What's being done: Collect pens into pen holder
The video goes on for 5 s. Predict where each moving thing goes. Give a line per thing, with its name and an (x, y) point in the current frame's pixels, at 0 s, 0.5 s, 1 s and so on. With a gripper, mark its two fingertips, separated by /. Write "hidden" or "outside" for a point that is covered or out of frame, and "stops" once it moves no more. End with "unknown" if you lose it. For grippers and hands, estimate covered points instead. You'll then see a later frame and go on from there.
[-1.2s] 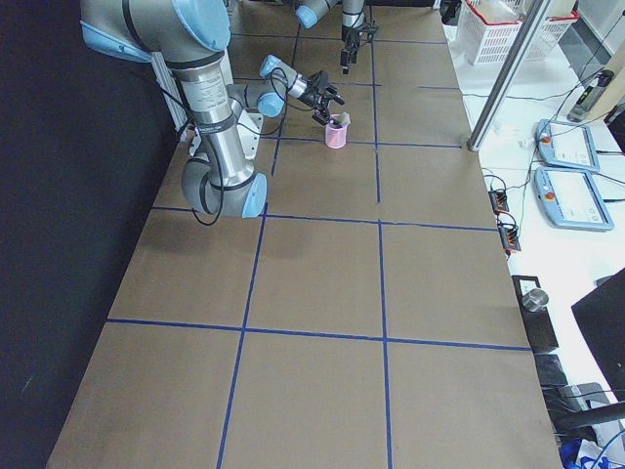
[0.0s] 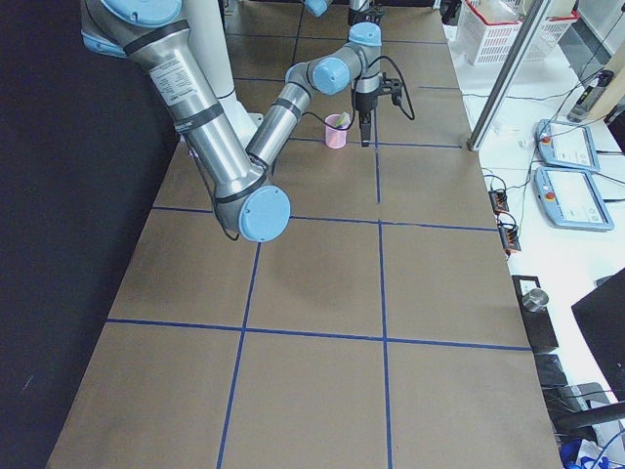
robot's left gripper: (358, 49)/(352, 58) (370, 21)/(363, 30) outside/(364, 2) outside outside stops
robot's right gripper: (364, 129)/(365, 147) (364, 188)/(375, 212) (344, 246)/(358, 277) (336, 287)/(345, 324) (337, 302)/(344, 340) stops

